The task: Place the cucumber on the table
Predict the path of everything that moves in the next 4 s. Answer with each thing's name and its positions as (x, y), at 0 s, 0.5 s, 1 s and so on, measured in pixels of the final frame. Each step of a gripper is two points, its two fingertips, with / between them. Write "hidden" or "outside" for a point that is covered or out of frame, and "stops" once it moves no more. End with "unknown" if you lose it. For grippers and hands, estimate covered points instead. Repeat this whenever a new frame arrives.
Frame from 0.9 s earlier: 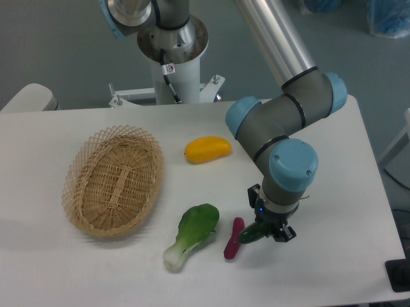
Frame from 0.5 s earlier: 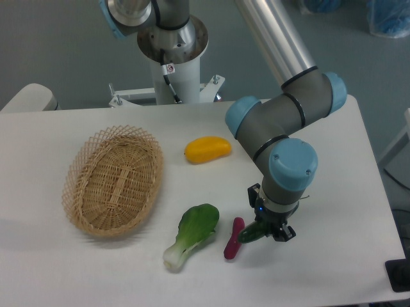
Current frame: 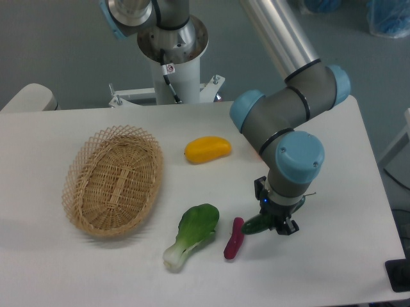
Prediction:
dark green cucumber: (272, 218) (270, 197) (263, 182) (249, 175) (241, 173) stops
gripper: (269, 224)/(266, 220) (271, 202)/(270, 199) (258, 187)/(257, 183) (244, 181)/(242, 176) (238, 184)/(232, 166) (243, 191)/(233, 161) (256, 198)/(244, 167) (273, 208)/(259, 176) (286, 222)/(269, 189)

